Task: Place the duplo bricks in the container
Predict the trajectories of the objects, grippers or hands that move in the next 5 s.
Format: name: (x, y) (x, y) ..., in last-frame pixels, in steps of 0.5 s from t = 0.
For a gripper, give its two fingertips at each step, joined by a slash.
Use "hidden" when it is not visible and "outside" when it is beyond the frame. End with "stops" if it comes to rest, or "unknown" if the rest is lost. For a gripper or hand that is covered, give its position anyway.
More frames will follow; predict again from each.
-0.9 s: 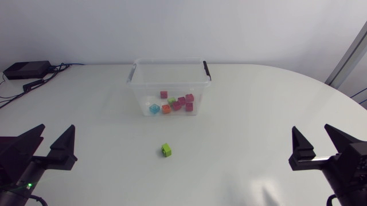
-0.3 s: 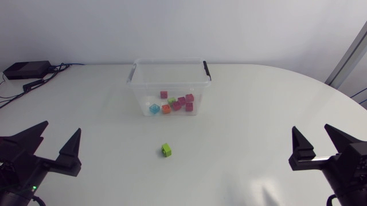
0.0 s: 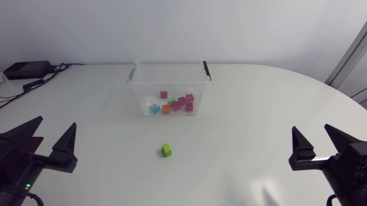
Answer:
lime green duplo brick: (166, 150) (166, 150) (166, 150) (166, 150) (166, 150) (166, 150) hidden (149, 92) hidden (150, 99) (151, 101)
robot's left gripper: (46, 119)/(81, 127) (64, 105)/(94, 117) (114, 130)/(133, 150) (147, 143)/(160, 164) (157, 143)/(169, 163) (162, 145)/(171, 162) (167, 145)/(171, 151) (152, 105)/(158, 110) (141, 49)/(148, 53) (137, 57)/(152, 63) (81, 28)/(114, 39)

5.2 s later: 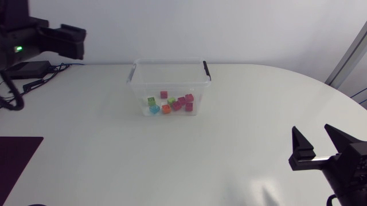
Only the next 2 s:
robot's left gripper: (52, 27)/(91, 38) outside outside outside/(13, 102) (16, 113)/(56, 116)

